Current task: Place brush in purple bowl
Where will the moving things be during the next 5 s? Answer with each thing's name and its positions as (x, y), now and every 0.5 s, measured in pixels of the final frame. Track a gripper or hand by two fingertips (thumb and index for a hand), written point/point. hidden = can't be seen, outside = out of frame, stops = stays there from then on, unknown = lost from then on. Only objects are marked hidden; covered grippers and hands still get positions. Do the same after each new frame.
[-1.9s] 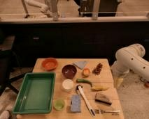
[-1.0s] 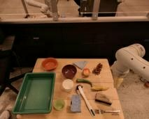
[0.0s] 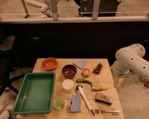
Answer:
robot's right gripper: (115, 87)/(111, 70) (112, 87)/(112, 71) (108, 89)/(111, 73) (105, 92)/(108, 75) (102, 93)/(104, 77) (101, 92)/(104, 76) (98, 91)/(102, 76) (94, 99)/(99, 83) (90, 103)/(95, 88) (88, 104)/(94, 89) (88, 104)/(94, 89)

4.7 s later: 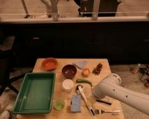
white dish brush: (85, 100) (85, 100) (85, 100) (85, 100) (85, 100) (86, 100) (86, 100) (87, 101) (88, 99) (89, 97) (88, 94)
metal fork: (107, 112) (107, 112) (107, 112) (107, 112) (107, 112) (108, 111) (112, 109) (114, 108) stops
human hand: outside outside outside outside outside outside outside outside outside (0, 107)/(4, 105) (1, 103)/(7, 96)
robot's right gripper: (88, 104)/(94, 89) (88, 104)/(94, 89) (89, 108)/(93, 91) (86, 109)/(90, 92) (83, 110)/(87, 94) (83, 107)/(85, 97) (84, 102)/(85, 101) (85, 102)/(85, 101) (86, 101)/(86, 100) (86, 98)/(87, 97) (87, 95)/(87, 94)

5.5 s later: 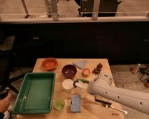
white dish brush: (88, 88) (88, 85) (87, 84) (86, 83) (82, 79) (77, 74) (73, 71) (72, 69) (71, 68) stops
human hand: (1, 100)/(10, 93) (1, 96)/(8, 90) outside outside outside outside outside outside outside outside outside
robot's right gripper: (87, 90)/(87, 89) (87, 86)/(88, 85) (87, 86)/(87, 85) (87, 85)/(88, 84) (84, 80)/(84, 79) (78, 75)/(78, 74) (73, 71)/(74, 70) (72, 69)/(72, 68) (71, 69)/(71, 68) stops

